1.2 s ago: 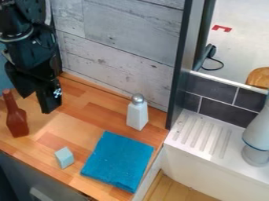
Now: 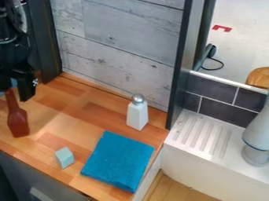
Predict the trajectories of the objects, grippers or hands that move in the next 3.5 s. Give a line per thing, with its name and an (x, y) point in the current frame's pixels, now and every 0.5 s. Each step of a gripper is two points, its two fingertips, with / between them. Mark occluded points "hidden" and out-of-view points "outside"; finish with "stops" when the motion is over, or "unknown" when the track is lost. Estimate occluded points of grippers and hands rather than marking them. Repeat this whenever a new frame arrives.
reddish-brown bottle: (16, 117) (16, 118) (17, 120) (45, 104) (73, 88) (99, 77) (101, 89) (100, 94)
black robot gripper: (1, 90)/(24, 101) (3, 93)/(20, 101) (6, 98)/(16, 104) (35, 83)/(44, 88) (64, 68)/(73, 72) (91, 58)/(99, 61) (94, 71)/(103, 74) (93, 79)/(103, 83)

